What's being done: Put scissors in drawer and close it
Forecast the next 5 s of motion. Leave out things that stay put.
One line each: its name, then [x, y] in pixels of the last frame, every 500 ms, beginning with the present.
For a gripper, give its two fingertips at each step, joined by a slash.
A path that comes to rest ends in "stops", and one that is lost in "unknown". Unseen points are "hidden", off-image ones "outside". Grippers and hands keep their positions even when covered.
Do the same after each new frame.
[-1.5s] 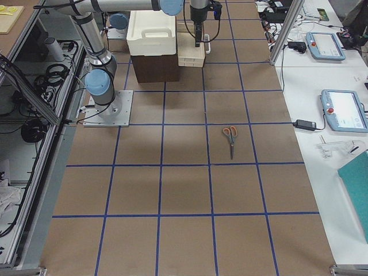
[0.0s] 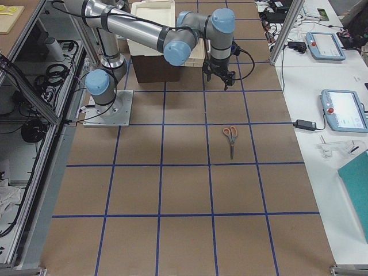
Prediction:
orange-handled scissors: [231, 140] [231, 140] [231, 140] [231, 140] [231, 140] [231, 140] [231, 140] [231, 140] [231, 138] [231, 128] [226, 99]
robot's right gripper: [210, 80]/[225, 89] [214, 105]/[232, 110] [217, 119]/[234, 122] [218, 128]/[235, 129] [221, 137]/[238, 138] [224, 141]/[239, 141] [224, 141]/[239, 142] [225, 142]/[238, 142] [228, 142]/[234, 143] [230, 133]/[235, 133] [225, 102]/[230, 101]

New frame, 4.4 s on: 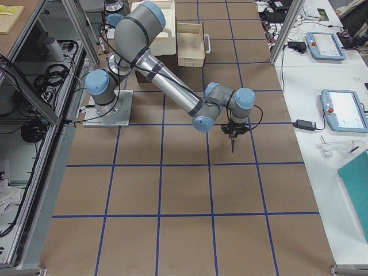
orange-handled scissors: [232, 133] [227, 105] [221, 77] [215, 57] [207, 45] [198, 33] [195, 34] [194, 39] [192, 44] stops
robot's right gripper: [230, 136]/[235, 136] [227, 109]/[232, 109] [217, 74]/[223, 74] [208, 50]/[213, 50] [199, 40]/[203, 40] [195, 37]/[199, 37] [193, 38]/[197, 38] [190, 41]/[194, 42] [188, 40]/[197, 41] [189, 32]/[203, 35] [199, 30]/[208, 38]

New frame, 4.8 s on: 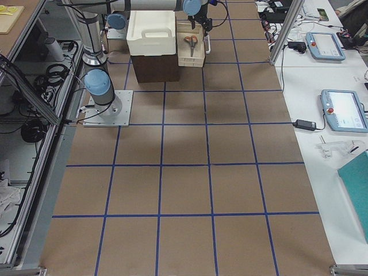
robot's left gripper: outside outside outside outside outside outside outside [216, 11]/[219, 19] [222, 26]/[225, 35] [219, 38]/[220, 47] [215, 43]/[216, 51]
robot's right gripper: [194, 30]/[206, 36] [204, 34]/[210, 43] [203, 35]/[206, 45] [200, 36]/[202, 46] stops

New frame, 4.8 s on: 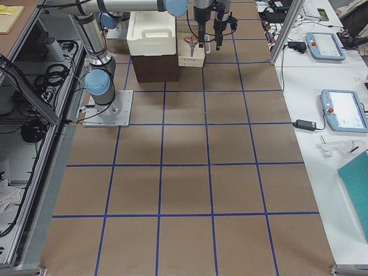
orange-handled scissors: [191, 45] [191, 45] [190, 44] [188, 44] [186, 44] [183, 44] hidden hidden hidden hidden hidden
wooden drawer with white handle: [191, 45] [191, 45] [190, 44] [188, 44] [186, 44] [182, 44] [175, 43] [168, 43] stops
robot's left gripper: [216, 42]/[217, 50] [214, 45]/[215, 54] [210, 46]/[211, 55] [203, 43]/[205, 52] [203, 41]/[205, 50] [208, 42]/[209, 51] [195, 41]/[195, 50] [182, 39]/[182, 49] [185, 36]/[184, 46] [198, 23]/[197, 32] outside

